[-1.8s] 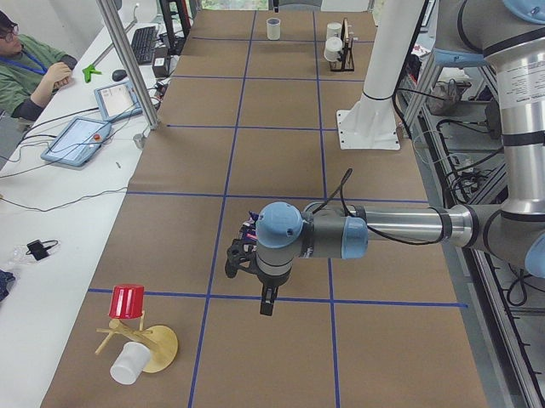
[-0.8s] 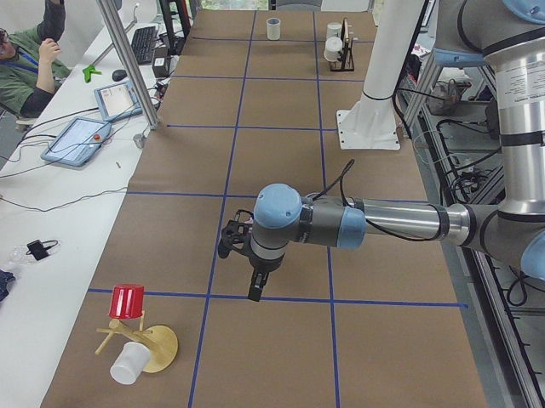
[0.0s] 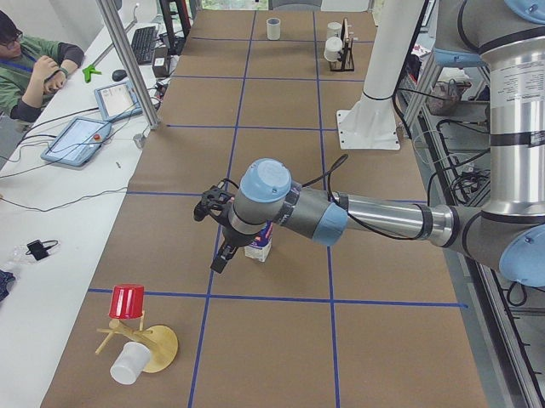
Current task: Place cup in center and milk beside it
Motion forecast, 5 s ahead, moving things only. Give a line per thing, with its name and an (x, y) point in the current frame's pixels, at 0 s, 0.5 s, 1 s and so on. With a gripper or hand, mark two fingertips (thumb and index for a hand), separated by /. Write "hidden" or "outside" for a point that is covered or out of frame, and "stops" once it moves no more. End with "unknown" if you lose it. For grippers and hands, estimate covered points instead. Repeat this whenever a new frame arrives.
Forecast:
white cup: (273, 29) (273, 29) (273, 29) (273, 29) (272, 30) (260, 28) (249, 34) (246, 46) (246, 61) (256, 82) (265, 103)
hand on the left: (53, 60)/(59, 66) (60, 64)/(67, 71) (67, 67)/(74, 76) stops
robot's right gripper: (255, 0)/outside (258, 16)/(255, 8) (268, 23)/(266, 16) (271, 25)/(270, 22) (272, 27)/(272, 26) (265, 24)/(265, 24) (245, 27)/(244, 27) (241, 47)/(241, 47) (254, 73)/(254, 72) (266, 101)/(267, 100) (272, 112)/(272, 112)

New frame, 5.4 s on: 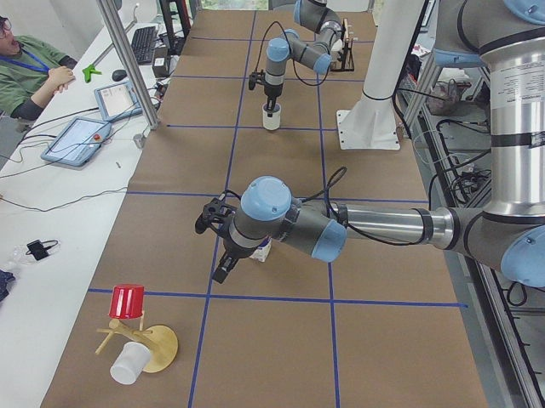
robot's left gripper: (219, 276)/(237, 249) (219, 277)/(237, 250) (221, 275)/(238, 248) (222, 265)/(241, 239) (221, 255)/(240, 230) (225, 235)/(241, 210) (234, 226)/(248, 202) (243, 232)/(254, 209) (251, 236)/(262, 214) (251, 238)/(261, 219) (252, 234)/(258, 223)
robot's right gripper: (270, 117)/(271, 116) (270, 120)/(270, 117) (251, 103)/(254, 92) (227, 63)/(227, 53) (235, 30)/(231, 21) (263, 13)/(259, 4) (278, 10)/(275, 2) stops

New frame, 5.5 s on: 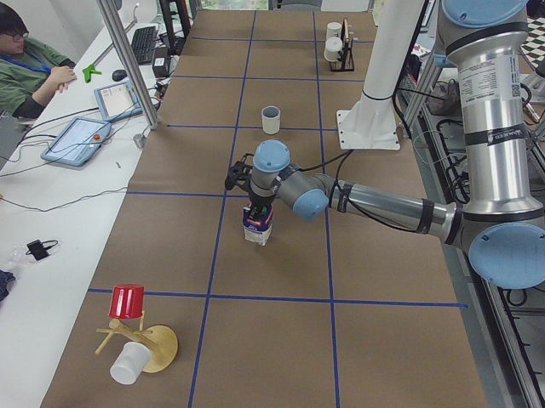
blue and white milk carton: (258, 223) (259, 179) (261, 138) (273, 122) stops
hand on the left: (68, 68)/(76, 76) (67, 68)/(74, 76) (66, 67)/(73, 76) (62, 67)/(68, 74) (62, 66)/(68, 72) (62, 65)/(69, 72) (61, 63)/(68, 70) (59, 59)/(65, 64) (56, 54)/(61, 60) (55, 56)/(62, 62) (59, 58)/(66, 65)
hand on the right: (62, 83)/(59, 92) (60, 83)/(57, 92) (57, 83)/(56, 92) (52, 83)/(53, 93) (52, 83)/(54, 94) (50, 83)/(52, 94) (48, 75)/(49, 82) (46, 57)/(46, 56) (44, 41)/(42, 32) (40, 42)/(37, 34) (46, 58)/(45, 56)
robot's left gripper: (254, 217)/(260, 207) (256, 176)/(259, 165) (261, 128)/(262, 119) (273, 112)/(273, 105) (273, 112)/(273, 105) (270, 114)/(270, 108) (267, 116)/(269, 103) (257, 111)/(263, 98) (225, 156)/(239, 140) (212, 253)/(229, 228) (245, 313)/(252, 281)

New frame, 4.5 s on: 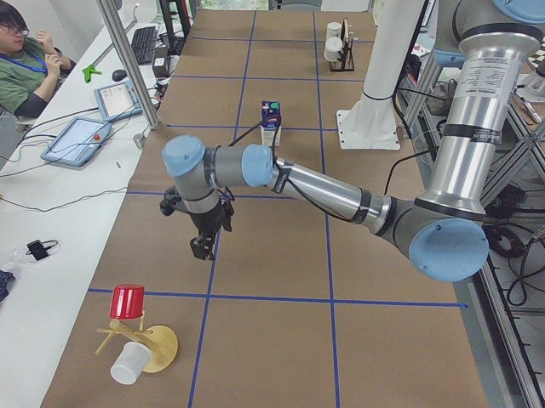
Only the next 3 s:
hand on the left: (55, 56)/(62, 62) (59, 58)/(66, 65) (63, 60)/(70, 68) (65, 62)/(72, 70) (66, 64)/(72, 72) stops
hand on the right: (40, 42)/(37, 34) (47, 59)/(46, 57) (54, 76)/(55, 81) (57, 84)/(59, 92) stops
robot's left gripper: (212, 259)/(229, 233) (248, 315)/(254, 282) (257, 316)/(262, 283) (249, 313)/(257, 282) (250, 314)/(259, 283) stops

